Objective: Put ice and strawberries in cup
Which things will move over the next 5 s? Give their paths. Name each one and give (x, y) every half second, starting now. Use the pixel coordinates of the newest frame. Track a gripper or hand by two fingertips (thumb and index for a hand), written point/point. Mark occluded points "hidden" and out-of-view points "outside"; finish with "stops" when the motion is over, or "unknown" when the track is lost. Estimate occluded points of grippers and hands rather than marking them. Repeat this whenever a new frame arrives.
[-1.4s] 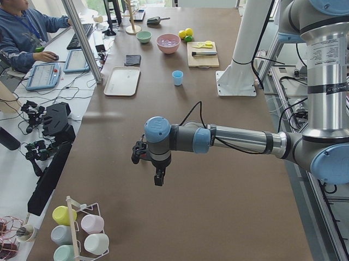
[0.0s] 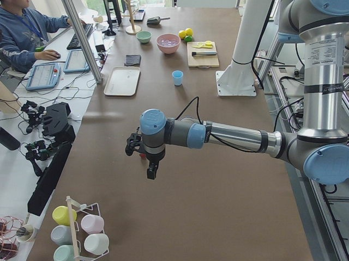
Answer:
clear ice cube: (170, 44) (170, 44) (170, 44) (170, 44) (170, 44) (170, 44) (170, 44) (170, 43) (168, 43) (171, 55) (173, 61)
robot's left gripper: (154, 177)/(159, 159) (140, 167)/(148, 150) (140, 161)/(148, 143) (140, 159)/(148, 142) (140, 159)/(148, 142) (140, 159)/(148, 142) (139, 158)/(148, 141) (139, 159)/(148, 141) (140, 159)/(148, 142) (140, 160)/(148, 142) (141, 162)/(149, 144)
robot's right gripper: (174, 1)/outside (169, 2)/outside (166, 16)/(166, 11) (165, 31)/(166, 25) (169, 38)/(169, 33) (169, 40)/(169, 36) (169, 41)/(169, 38) (169, 40)/(169, 39) (166, 40)/(166, 39) (168, 51)/(168, 49) (174, 64)/(174, 62)

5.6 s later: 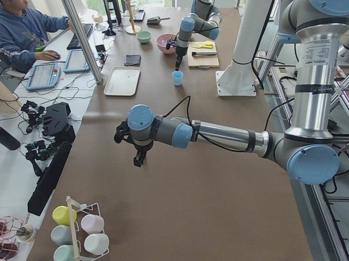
hand on the right: (73, 29)/(80, 29) (71, 35)/(77, 35) (70, 38)/(76, 38) stops
robot's right gripper: (176, 68)/(177, 65) (170, 57)/(172, 49) (163, 41)/(163, 35) (161, 37)/(161, 31) (162, 37)/(162, 33) (164, 36)/(164, 33) (164, 38)/(165, 35) (165, 39)/(165, 36) (165, 39)/(165, 38) (164, 37)/(164, 36) (163, 41)/(163, 39)

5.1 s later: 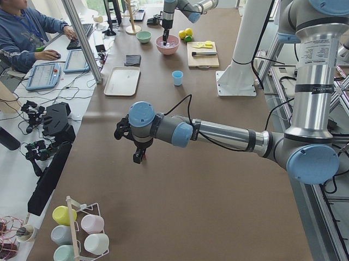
clear ice cube: (165, 45) (171, 58) hidden hidden hidden hidden hidden hidden hidden hidden hidden
hand on the right: (70, 39)/(76, 39) (70, 39)/(76, 39) (75, 35)/(81, 34) (80, 31)/(86, 29) (83, 28)/(89, 25) (81, 26)/(87, 24) (78, 24)/(85, 22) (67, 30)/(72, 29) (54, 38)/(56, 39) (45, 43)/(45, 46) (45, 43)/(46, 46)
robot's right gripper: (163, 42)/(164, 41) (170, 55)/(171, 53) (173, 62)/(174, 60) (173, 64)/(176, 59) (171, 59)/(174, 52) (166, 48)/(167, 42) (164, 42)/(164, 37) (164, 41)/(164, 36) (165, 41)/(165, 37) (166, 43)/(166, 39) (167, 42)/(167, 40)

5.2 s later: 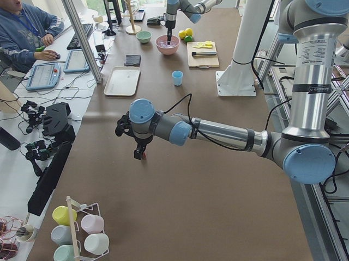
clear ice cube: (168, 45) (172, 53) (175, 60) (178, 68) hidden hidden hidden hidden hidden hidden hidden
hand on the left: (52, 52)/(58, 54) (52, 52)/(58, 54) (52, 52)/(58, 54) (52, 52)/(58, 54) (51, 51)/(57, 53) (51, 51)/(56, 53) (48, 50)/(53, 52) (43, 48)/(46, 50) stops
robot's right gripper: (167, 41)/(167, 39) (169, 47)/(169, 45) (176, 61)/(176, 58) (177, 67)/(177, 64) (176, 70)/(177, 65) (175, 67)/(177, 59) (164, 45)/(164, 38) (160, 19)/(159, 13) (171, 1)/outside outside outside

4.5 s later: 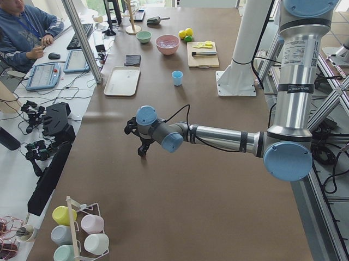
robot's left gripper: (144, 154)/(153, 140) (138, 155)/(146, 142) (139, 156)/(147, 144) (139, 160)/(147, 149) (139, 160)/(146, 150) (140, 159)/(145, 151) (141, 158)/(146, 150) (141, 152)/(144, 148) (146, 127)/(148, 122) (162, 96)/(163, 91) (176, 76)/(176, 72)

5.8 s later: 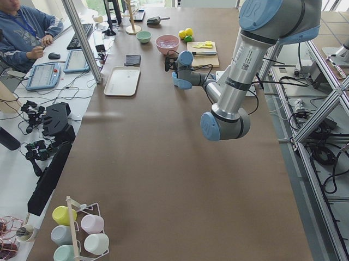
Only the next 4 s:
hand on the left: (42, 46)/(44, 48) (42, 46)/(44, 48) (42, 46)/(44, 48) (42, 47)/(44, 48) (30, 32)/(30, 31) (17, 16)/(14, 12) (9, 5)/(4, 0) stops
robot's left gripper: (176, 73)/(176, 69) (178, 76)/(178, 64) (176, 79)/(177, 67) (164, 96)/(166, 83) (150, 125)/(156, 112) (140, 154)/(149, 139) (141, 176)/(152, 159) (154, 200)/(163, 181) (154, 207)/(163, 187)

